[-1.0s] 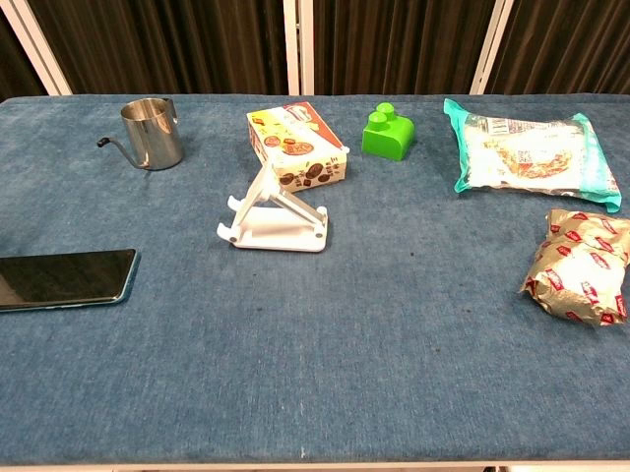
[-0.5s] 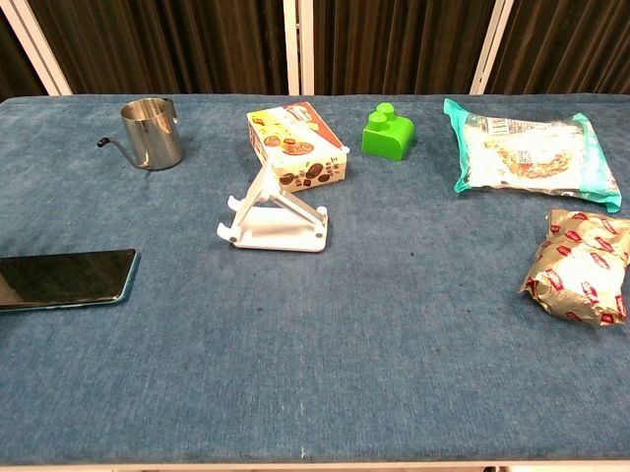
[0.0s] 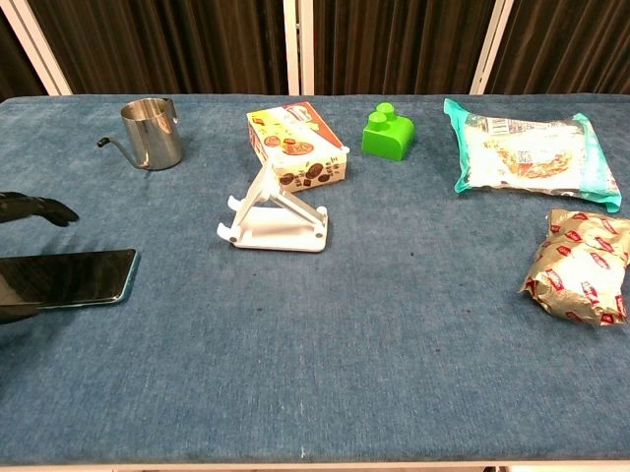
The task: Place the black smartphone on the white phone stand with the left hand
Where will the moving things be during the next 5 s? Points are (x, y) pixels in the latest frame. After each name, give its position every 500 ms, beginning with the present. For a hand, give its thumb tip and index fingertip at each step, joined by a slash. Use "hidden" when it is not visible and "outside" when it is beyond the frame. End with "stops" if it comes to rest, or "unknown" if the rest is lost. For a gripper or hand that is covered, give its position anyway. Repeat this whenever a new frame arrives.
black smartphone: (49, 281) (49, 281) (50, 277) (60, 268) (74, 251) (101, 212) (167, 158) (246, 149) (264, 156) (266, 166) (263, 168)
left robot hand: (38, 312)/(78, 218) (66, 311)/(100, 236) (70, 306)/(97, 248) (76, 299)/(106, 240) (87, 280)/(116, 218) (110, 240)/(134, 177) (175, 180)/(194, 118) (257, 168)/(271, 116) (279, 171)/(288, 120) (281, 183)/(288, 133) (279, 202)/(278, 108)

